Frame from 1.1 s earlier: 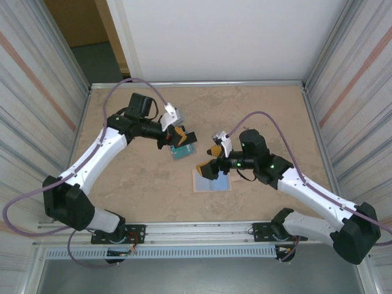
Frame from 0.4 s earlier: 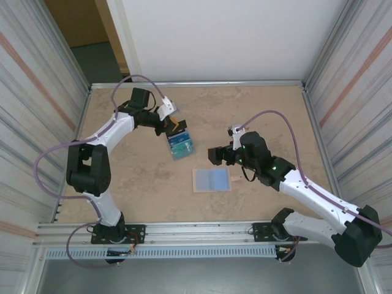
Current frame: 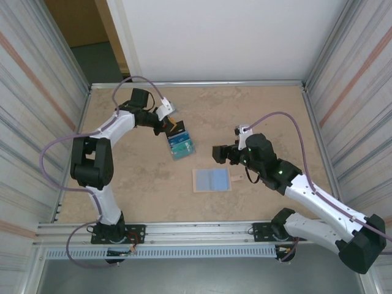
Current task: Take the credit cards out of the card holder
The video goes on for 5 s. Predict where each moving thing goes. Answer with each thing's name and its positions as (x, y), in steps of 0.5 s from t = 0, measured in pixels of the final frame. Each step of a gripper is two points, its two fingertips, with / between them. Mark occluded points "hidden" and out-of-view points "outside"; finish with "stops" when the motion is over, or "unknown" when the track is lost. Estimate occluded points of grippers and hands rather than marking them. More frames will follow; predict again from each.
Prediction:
robot's left gripper: (176, 125)/(176, 125) (175, 125)/(176, 125) (175, 125)/(176, 128) (174, 123)/(176, 127) (167, 113)/(173, 126) (154, 123)/(169, 139) (127, 134)/(148, 144) (121, 135)/(143, 142) (126, 136)/(147, 141) (126, 140)/(146, 144) (120, 135)/(141, 137)
robot's right gripper: (215, 146)/(235, 141) (218, 147)/(238, 142) (218, 147)/(239, 143) (219, 146)/(240, 142) (228, 143)/(249, 141) (248, 145)/(271, 147) (262, 145)/(287, 150) (262, 143)/(286, 147) (267, 147)/(290, 152) (276, 144)/(299, 152) (274, 140)/(295, 147)

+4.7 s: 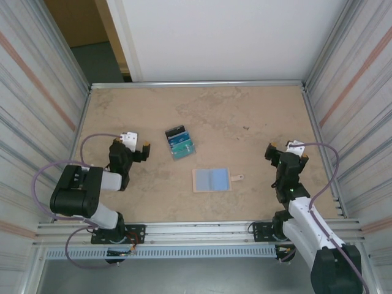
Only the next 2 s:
robot's right gripper: (276, 144)/(298, 152) (273, 141)/(294, 146) (268, 140)/(288, 145) (260, 133)/(279, 134) (259, 133)/(278, 134)

